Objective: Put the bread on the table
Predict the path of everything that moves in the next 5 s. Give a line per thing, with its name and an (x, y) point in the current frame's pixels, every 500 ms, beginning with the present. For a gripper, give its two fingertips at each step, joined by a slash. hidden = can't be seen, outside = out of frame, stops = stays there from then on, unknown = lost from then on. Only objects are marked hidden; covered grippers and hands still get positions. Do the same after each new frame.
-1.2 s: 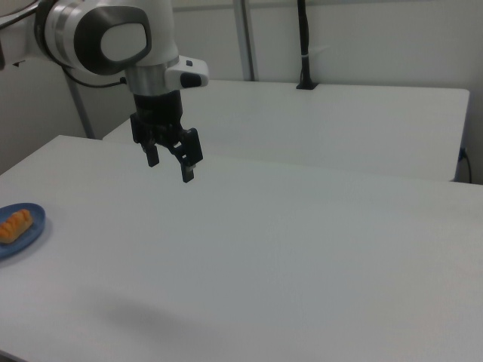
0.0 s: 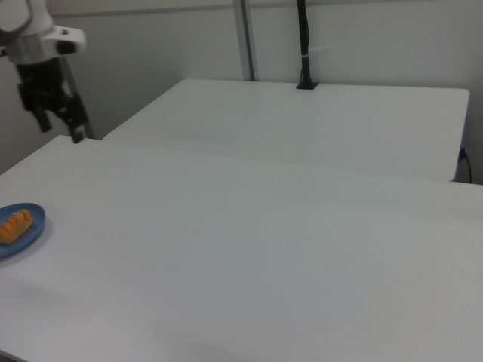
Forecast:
golden bread roll: (14, 226) (14, 226) (14, 226) (14, 226) (14, 226) (13, 227) (10, 215) (11, 188) (39, 180) (103, 204) (149, 231)
gripper: (80, 141)/(51, 131) (25, 151)/(2, 136) (39, 203)/(16, 193) (26, 220)/(2, 211) (26, 225)/(2, 217) (24, 226)/(5, 219) (16, 218)/(10, 216) (9, 177)/(6, 176) (39, 163)/(35, 162) (130, 180)/(125, 179) (160, 232)/(155, 230)

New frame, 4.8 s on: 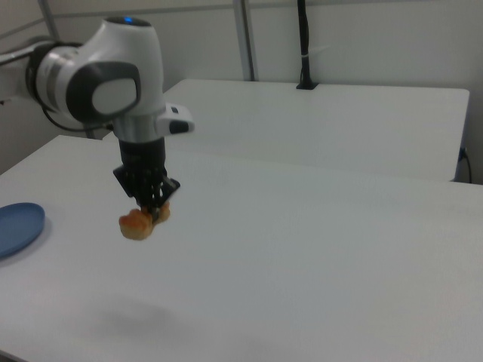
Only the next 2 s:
golden bread roll: (144, 220) (158, 252) (166, 274) (167, 286) (168, 294)
gripper: (154, 217)/(149, 216) (171, 256)/(166, 254) (177, 279)/(173, 278) (182, 291)/(168, 287) (190, 294)/(157, 285)

